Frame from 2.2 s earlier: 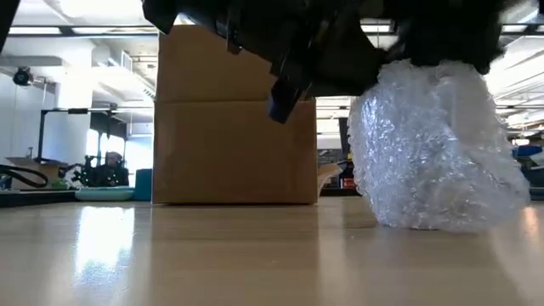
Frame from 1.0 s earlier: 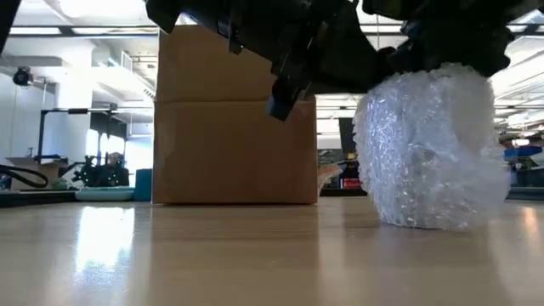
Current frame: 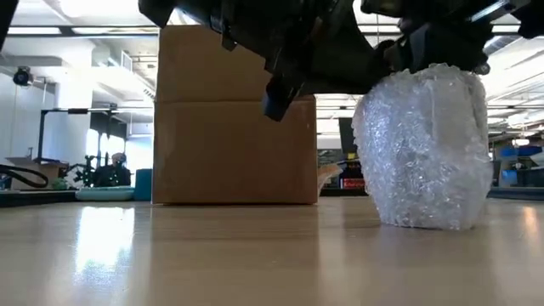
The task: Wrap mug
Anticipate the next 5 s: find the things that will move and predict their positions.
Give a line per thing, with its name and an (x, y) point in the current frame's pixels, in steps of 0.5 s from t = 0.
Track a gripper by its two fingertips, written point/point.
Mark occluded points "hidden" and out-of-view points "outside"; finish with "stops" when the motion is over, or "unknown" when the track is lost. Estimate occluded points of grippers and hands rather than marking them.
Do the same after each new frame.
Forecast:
bubble-wrapped mug: (423, 147) (424, 147) (424, 147) (425, 147) (408, 149) hidden hidden hidden hidden hidden hidden
brown cardboard box: (235, 115) (235, 115) (235, 115) (235, 115) (235, 115) (235, 115) (235, 115) (235, 115) (263, 114) (270, 114) (270, 114)
left gripper: (405, 88)/(387, 92) (404, 87)/(386, 92) (403, 87)/(386, 92) (403, 87)/(385, 92) outside outside (240, 3)/(183, 2) (254, 48)/(200, 42) (256, 66)/(203, 57) (254, 66)/(203, 58) (251, 66)/(204, 59)
right gripper: (404, 89)/(425, 95) (411, 84)/(445, 83) (419, 80)/(464, 70) (427, 75)/(484, 58) (410, 122)/(462, 130) outside outside (251, 55)/(268, 59) (244, 79)/(268, 83) (252, 71)/(276, 76) (265, 54)/(285, 59)

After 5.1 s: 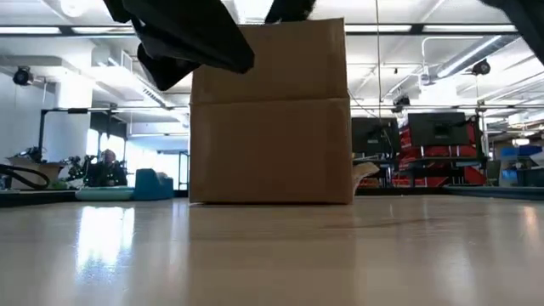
left gripper: (251, 65)/(204, 59) (229, 32)/(199, 36) (191, 66)/(167, 72) (173, 71)/(145, 76) (162, 74)/(137, 80) (153, 84)/(129, 90) (145, 94)/(121, 100) (139, 81)/(112, 90) (130, 68)/(110, 80) (141, 79)/(115, 89) (144, 92)/(118, 101)
right gripper: (268, 51)/(287, 55) (325, 6)/(354, 8) (355, 26)/(381, 32) (368, 51)/(391, 60) (377, 63)/(397, 73) (391, 77)/(413, 87) (405, 92)/(429, 100) (419, 90)/(444, 99) (421, 82)/(445, 94) stops

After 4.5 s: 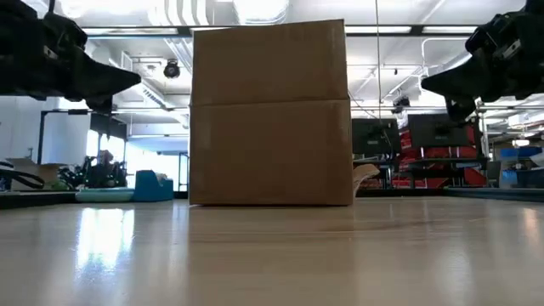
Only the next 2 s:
left gripper: (141, 79)/(115, 89) (144, 92)/(118, 101) (146, 106)/(120, 113) (146, 116)/(122, 122) (146, 122)/(123, 128)

